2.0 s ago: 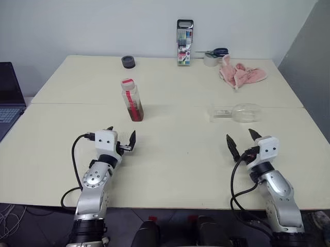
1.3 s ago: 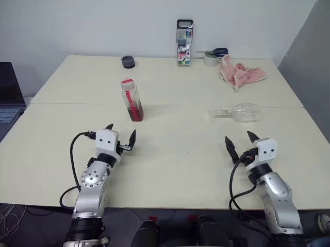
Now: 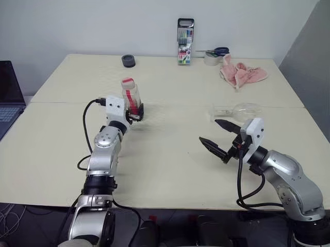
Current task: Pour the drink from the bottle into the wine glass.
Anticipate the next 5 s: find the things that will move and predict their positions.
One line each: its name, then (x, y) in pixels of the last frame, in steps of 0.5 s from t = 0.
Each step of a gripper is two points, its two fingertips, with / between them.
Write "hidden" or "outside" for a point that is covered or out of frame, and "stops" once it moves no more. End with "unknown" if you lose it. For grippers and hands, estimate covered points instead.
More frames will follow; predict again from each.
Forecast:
clear bottle with red tape: (133, 102) (133, 102) (133, 102) (136, 101) (187, 128) (190, 129) (190, 131) (188, 130) (192, 126) stops
bottle cap with red stripe: (128, 84) (128, 84) (128, 84) (135, 83) (189, 109) (195, 111) (194, 114) (192, 112) (197, 108) stops
left gripper: (122, 101)/(143, 103) (122, 94)/(143, 97) (122, 89)/(143, 91) (127, 87)/(144, 89) (191, 113)/(199, 124) (195, 115)/(202, 128) (194, 118)/(203, 132) (193, 116)/(202, 128) (197, 113)/(206, 125) stops
right gripper: (199, 137)/(214, 120) (195, 138)/(208, 119) (191, 139)/(202, 117) (189, 136)/(201, 113) (189, 115)/(207, 96) (184, 113)/(201, 100) (185, 119)/(192, 107) (201, 120)/(209, 98) (184, 110)/(204, 98) (185, 102)/(200, 97) (188, 108)/(199, 97)

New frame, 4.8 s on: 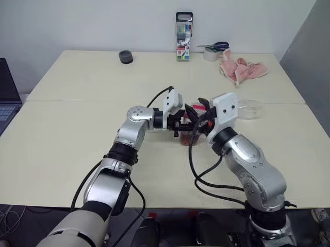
clear bottle with red tape: (192, 126) (193, 126) (195, 121) (195, 119) (195, 119) (190, 123) (188, 125) stops
bottle cap with red stripe: (198, 110) (197, 108) (200, 104) (201, 103) (199, 103) (195, 107) (193, 108) stops
left gripper: (198, 114)/(206, 126) (197, 113)/(206, 126) (199, 108)/(208, 120) (199, 108)/(209, 119) (198, 107)/(208, 119) (195, 111)/(202, 125) (194, 113)/(200, 127) stops
right gripper: (185, 104)/(198, 98) (193, 114)/(201, 96) (186, 109)/(206, 97) (188, 104)/(211, 96) (188, 102)/(205, 96) (186, 111)/(201, 97) (184, 111)/(201, 92) (185, 109)/(204, 91) (188, 111)/(206, 94) (191, 112)/(208, 96) (194, 111)/(213, 94)

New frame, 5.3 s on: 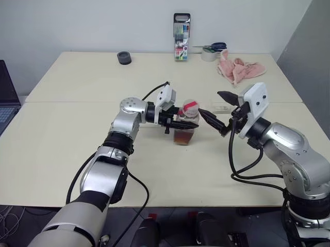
clear bottle with red tape: (186, 125) (185, 125) (185, 125) (186, 125) (186, 125) (186, 125) (186, 125) (186, 126) (174, 119) (149, 108) (121, 96)
bottle cap with red stripe: (191, 107) (190, 108) (191, 108) (191, 108) (192, 107) (192, 107) (192, 108) (191, 108) (223, 127) (246, 142) (250, 144)
left gripper: (192, 113)/(199, 126) (192, 113)/(198, 126) (192, 113)/(198, 127) (192, 113)/(199, 127) (192, 113)/(199, 127) (192, 113)/(199, 127) (192, 114)/(199, 127) (192, 114)/(199, 128) (178, 107)/(187, 118) (147, 96)/(160, 103) (111, 84)/(129, 86)
right gripper: (198, 109)/(217, 92) (195, 111)/(213, 93) (191, 112)/(209, 94) (188, 112)/(205, 95) (184, 110)/(203, 92) (181, 112)/(198, 97) (181, 111)/(195, 99) (182, 109)/(192, 99) (212, 123)/(223, 117) (209, 126)/(223, 118) (173, 113)/(189, 96)

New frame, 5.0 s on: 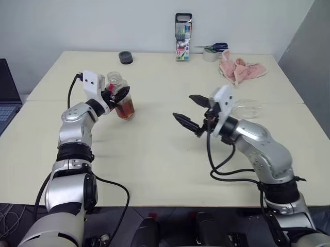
clear bottle with red tape: (121, 96) (114, 103) (114, 103) (114, 103) (114, 103) (110, 105) stops
clear wine glass: (237, 109) (237, 109) (237, 109) (237, 109) (237, 109) (231, 108) (224, 104) (210, 93) (188, 103) (172, 102) (173, 103)
left gripper: (111, 84)/(129, 86) (107, 94)/(127, 96) (105, 103)/(127, 107) (109, 117)/(128, 125) (138, 131)/(150, 147) (143, 126)/(153, 143) (147, 122)/(155, 141) (147, 122)/(156, 142) (138, 129)/(150, 146) (126, 118)/(141, 133) (127, 101)/(143, 117)
right gripper: (173, 113)/(189, 96) (159, 121)/(173, 101) (160, 127)/(173, 106) (176, 134)/(187, 120) (209, 112)/(211, 116) (213, 102)/(215, 108) (212, 97)/(215, 103) (198, 102)/(204, 105) (181, 110)/(190, 109) (167, 110)/(175, 110) (163, 115)/(175, 111)

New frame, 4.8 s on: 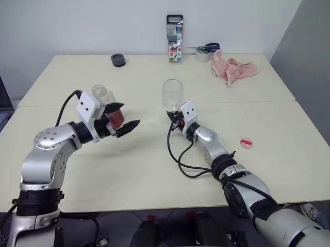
clear bottle with red tape: (108, 106) (108, 106) (108, 106) (112, 105) (113, 105) (113, 105) (113, 105) (113, 103) (142, 75) (154, 68) (158, 65)
left gripper: (124, 104)/(140, 120) (131, 95)/(147, 113) (127, 108)/(145, 121) (104, 122)/(126, 128) (96, 116)/(118, 122) (100, 105)/(119, 114) (104, 101)/(123, 110) (105, 101)/(120, 104) (136, 68)/(151, 79) (148, 58)/(159, 62) (151, 58)/(162, 56)
right gripper: (167, 111)/(175, 110) (159, 121)/(175, 111) (175, 128)/(188, 116) (171, 148)/(181, 127) (167, 150)/(176, 128) (166, 147)/(176, 125) (164, 143)/(175, 120) (162, 140)/(174, 116) (177, 122)/(193, 103) (183, 110)/(201, 95) (185, 108)/(203, 93)

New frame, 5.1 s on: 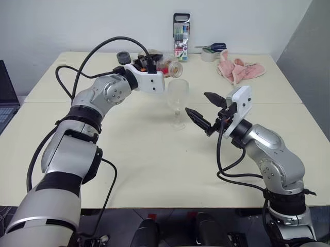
clear bottle with red tape: (158, 64) (159, 64) (159, 63) (158, 60) (157, 60) (157, 59) (157, 58) (156, 59) (156, 60) (126, 77) (110, 103)
left gripper: (152, 59)/(163, 55) (152, 58)/(164, 54) (153, 58)/(164, 54) (151, 56)/(162, 50) (150, 56)/(161, 50) (150, 55)/(161, 49) (150, 55)/(161, 48) (149, 55)/(159, 49) (146, 52)/(158, 49) (119, 62)/(134, 78) (101, 100)/(117, 103)
right gripper: (185, 108)/(204, 93) (189, 112)/(207, 97) (193, 116)/(210, 100) (194, 113)/(211, 98) (194, 113)/(211, 97) (194, 112)/(211, 96) (193, 112)/(211, 96) (192, 114)/(209, 98) (188, 113)/(205, 96) (171, 130)/(184, 107) (163, 140)/(174, 115)

